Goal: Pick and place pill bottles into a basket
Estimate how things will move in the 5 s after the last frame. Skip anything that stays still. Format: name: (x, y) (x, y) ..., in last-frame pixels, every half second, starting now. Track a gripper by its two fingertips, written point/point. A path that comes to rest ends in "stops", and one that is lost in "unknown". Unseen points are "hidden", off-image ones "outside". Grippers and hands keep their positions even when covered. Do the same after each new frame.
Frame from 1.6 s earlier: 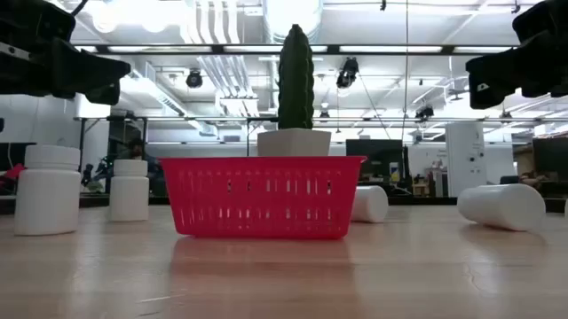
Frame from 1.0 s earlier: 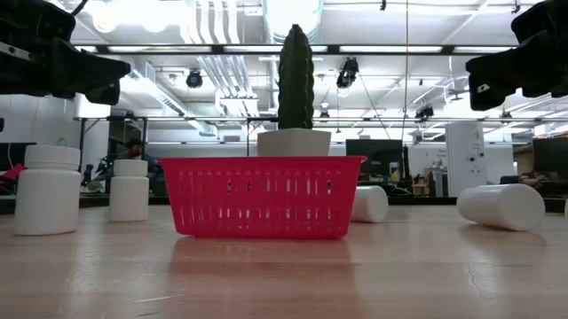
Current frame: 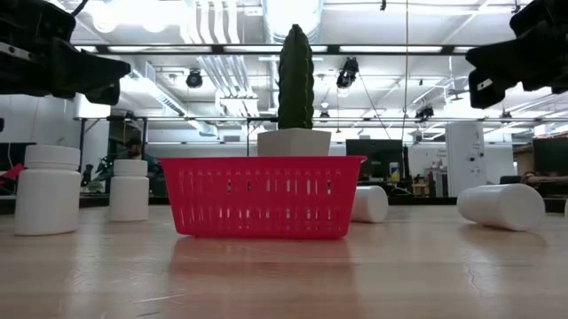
robot's right gripper: (468, 52)/(468, 52) (476, 2)/(476, 2) outside outside (410, 68)/(410, 68) (394, 53)/(395, 53) (393, 52)/(394, 52) (371, 40)/(372, 41) (363, 83)/(372, 97) (358, 87)/(375, 108) (356, 100)/(374, 118)

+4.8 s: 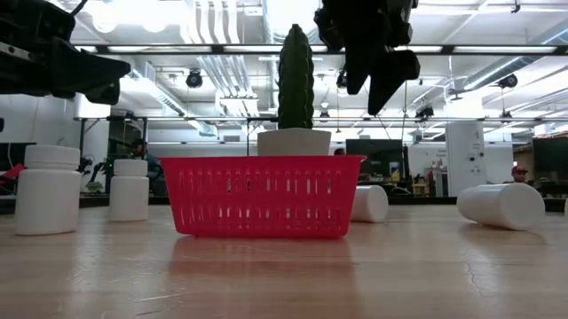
red plastic basket: (262, 196) (262, 196) (262, 196) (262, 196) (262, 196) (262, 196) (261, 196) (246, 196) (235, 196) stops
robot's right gripper: (352, 95)/(371, 115) (357, 114)/(373, 128) (358, 141)/(374, 153) (352, 155)/(368, 165) (346, 166)/(364, 177) (348, 181)/(366, 192) (353, 192)/(371, 202) (333, 232)/(351, 233) (332, 208)/(346, 209) (345, 214)/(358, 216) (358, 219)/(367, 221)

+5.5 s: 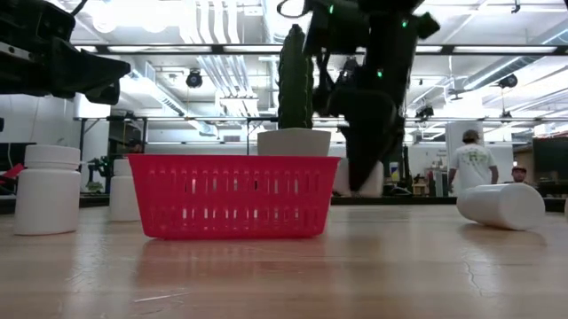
white pill bottle: (352, 176) (309, 88) (316, 87) (298, 91) (283, 74) (274, 68) (272, 69) (267, 66) (263, 64) (255, 61) (252, 61)
robot's left gripper: (125, 76)/(125, 76) (125, 76)/(125, 76) (125, 77)/(125, 77) (126, 73)/(126, 73) (137, 76)/(137, 76) (146, 45)/(146, 45) (173, 27)/(170, 49) (222, 44)/(218, 75) (234, 40)/(231, 71) (236, 35)/(234, 67) (249, 50)/(244, 82)
robot's right gripper: (352, 189)/(357, 188) (303, 102)/(313, 98) (313, 100)/(320, 85) (297, 107)/(301, 90) (286, 84)/(289, 67) (273, 83)/(277, 67) (272, 83)/(276, 67) (266, 83)/(270, 67) (264, 78)/(268, 62) (255, 76)/(260, 61) (253, 75)/(258, 60)

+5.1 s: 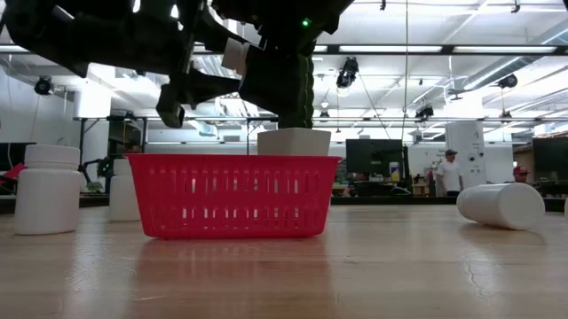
white pill bottle: (252, 61) (252, 61) (252, 61) (251, 60) (245, 57) (233, 62) (216, 76) (187, 70) (190, 70) (217, 95) (244, 105)
robot's left gripper: (254, 51)/(249, 83) (253, 49)/(249, 76) (251, 51)/(249, 70) (251, 50)/(248, 70) (245, 49)/(242, 67) (232, 51)/(230, 67) (218, 76)/(212, 89) (193, 69)/(174, 76) (201, 69)/(177, 73) (229, 98)/(201, 104) (258, 109)/(234, 115)
robot's right gripper: (253, 75)/(258, 60) (253, 75)/(257, 60) (253, 75)/(258, 61) (252, 77)/(259, 59) (252, 74)/(261, 48) (289, 76)/(301, 50) (303, 83)/(315, 61) (317, 80)/(332, 63) (331, 78)/(348, 64) (340, 67)/(357, 54) (369, 73)/(387, 62)

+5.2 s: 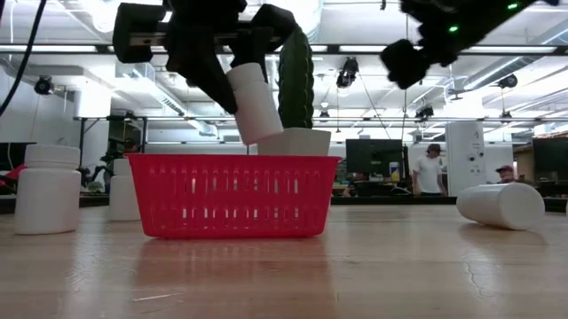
white pill bottle: (254, 104) (264, 99) (265, 97) (269, 102) (279, 121) (282, 135) (282, 143) (287, 157) (290, 171) (291, 173) (295, 174)
red plastic basket: (234, 196) (234, 196) (234, 196) (234, 196) (234, 196) (235, 196) (235, 196) (237, 196) (244, 196) (244, 196) (254, 195)
robot's left gripper: (264, 106)/(241, 112) (272, 101)/(249, 107) (273, 98)/(251, 105) (274, 100)/(253, 106) (283, 128)/(260, 135) (290, 134)/(269, 141) (286, 144)/(264, 150) (294, 149)/(272, 156) (296, 166)/(274, 174) stops
robot's right gripper: (390, 77)/(407, 68) (435, 60)/(446, 62) outside (463, 15)/(437, 33) (458, 27)/(435, 41) (457, 29)/(435, 43) (454, 31)/(433, 45) (454, 31)/(433, 45) (453, 33)/(432, 47) (451, 36)/(431, 49) (451, 38)/(431, 52)

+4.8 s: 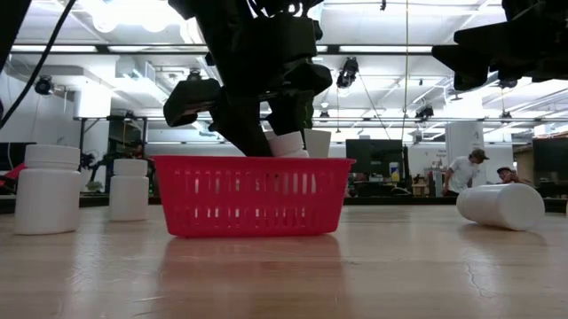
white pill bottle: (294, 175) (296, 174) (297, 174) (297, 191) stops
robot's left gripper: (298, 165)/(277, 174) (301, 164)/(280, 173) (302, 163)/(281, 174) (308, 160)/(279, 176) (312, 152)/(282, 170) (300, 93)/(274, 107) (250, 88)/(227, 97) (204, 27)/(192, 27) (193, 58)/(187, 56) (176, 59)/(171, 52) (163, 55)/(157, 49)
robot's right gripper: (451, 38)/(431, 51) (451, 38)/(431, 51) (451, 38)/(431, 52) (451, 39)/(431, 53) (451, 39)/(431, 53) (448, 40)/(429, 55) (446, 25)/(428, 42) (441, 25)/(423, 43) (437, 26)/(420, 44) (429, 30)/(417, 53) outside/(388, 26)

